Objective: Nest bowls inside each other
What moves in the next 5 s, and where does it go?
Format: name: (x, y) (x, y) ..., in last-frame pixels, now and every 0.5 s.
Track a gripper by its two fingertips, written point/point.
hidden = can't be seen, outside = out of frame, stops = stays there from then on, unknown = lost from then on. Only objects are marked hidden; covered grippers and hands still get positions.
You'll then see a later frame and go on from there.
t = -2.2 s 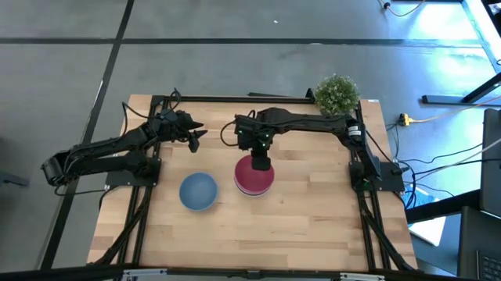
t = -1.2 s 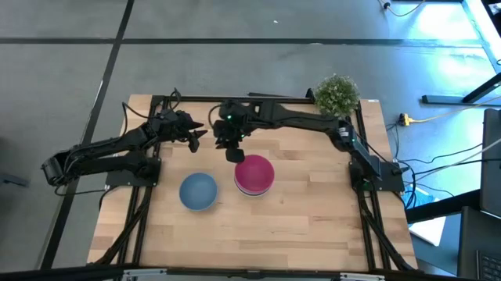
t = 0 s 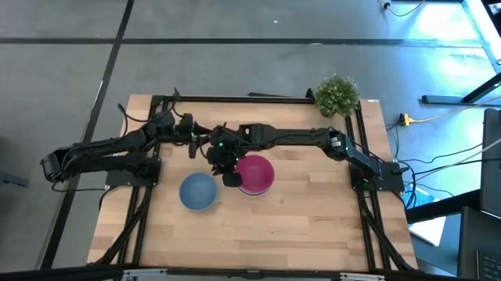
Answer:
blue bowl: (198, 191) (198, 191) (198, 191) (198, 191) (198, 191) (199, 191) (199, 194) (199, 197) (198, 196) (199, 193) (206, 185)
robot's left gripper: (213, 133)/(215, 139) (216, 152)/(215, 159) (205, 166)/(204, 172) (200, 168)/(199, 174) (199, 166)/(199, 172) (196, 172)/(196, 178) (199, 172)/(199, 178) (197, 177)/(197, 183) (197, 178)/(197, 182) (199, 178)/(199, 179) (209, 168)/(209, 168)
robot's right gripper: (214, 176)/(213, 172) (214, 182)/(213, 178) (210, 182)/(209, 178) (199, 173)/(198, 169) (199, 173)/(198, 169) (199, 173)/(199, 169) (199, 173)/(199, 169) (199, 173)/(199, 169) (199, 173)/(199, 169) (200, 172)/(200, 168) (212, 158)/(212, 153)

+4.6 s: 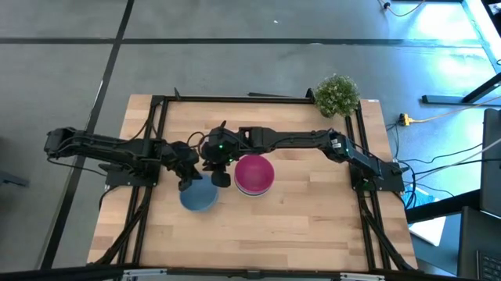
blue bowl: (199, 193) (207, 183) (220, 176) (233, 169) (244, 169) (250, 170) (250, 173) stops
robot's left gripper: (202, 178)/(202, 178) (210, 165)/(210, 165) (224, 159)/(224, 159) (235, 151)/(235, 151) (248, 151)/(248, 151) (252, 154)/(252, 154) (250, 156)/(250, 156) (249, 158)/(250, 159) (253, 156)/(254, 160) (266, 134)/(266, 139) (239, 113)/(239, 119)
robot's right gripper: (203, 170)/(203, 166) (218, 152)/(218, 148) (241, 147)/(240, 143) (273, 141)/(274, 137) (288, 146)/(289, 142) stops

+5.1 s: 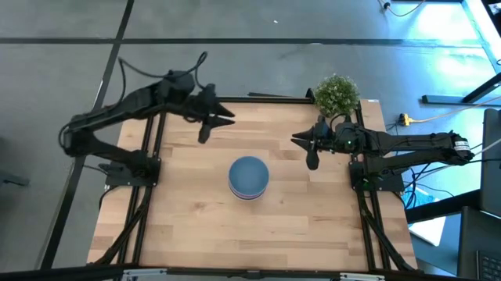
robot's left gripper: (234, 116)/(233, 122) (213, 122)/(213, 127) (209, 131)/(210, 135) (202, 129)/(203, 132) (198, 129)/(199, 132) (195, 124)/(197, 126) stops
robot's right gripper: (291, 140)/(292, 137) (298, 137)/(300, 134) (307, 139)/(308, 136) (309, 135)/(310, 132) stops

